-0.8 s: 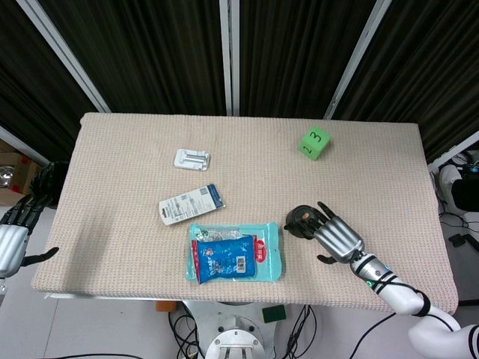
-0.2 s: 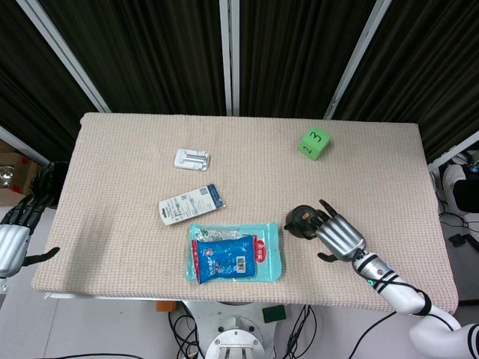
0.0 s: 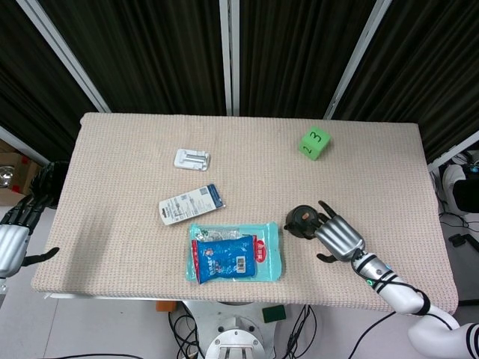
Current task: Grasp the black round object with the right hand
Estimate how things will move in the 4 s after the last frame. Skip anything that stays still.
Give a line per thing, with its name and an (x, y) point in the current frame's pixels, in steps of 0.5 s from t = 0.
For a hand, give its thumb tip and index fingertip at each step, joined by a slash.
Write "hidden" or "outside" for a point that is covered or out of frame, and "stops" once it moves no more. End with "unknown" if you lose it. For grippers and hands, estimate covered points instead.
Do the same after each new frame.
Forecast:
right robot hand: (317, 255)/(305, 227) (317, 257)/(305, 230) (316, 258)/(305, 233) (314, 258)/(306, 234) (309, 252)/(303, 233) (298, 242)/(297, 226) (293, 235)/(298, 221) (295, 231)/(299, 219) (294, 230)/(298, 218)

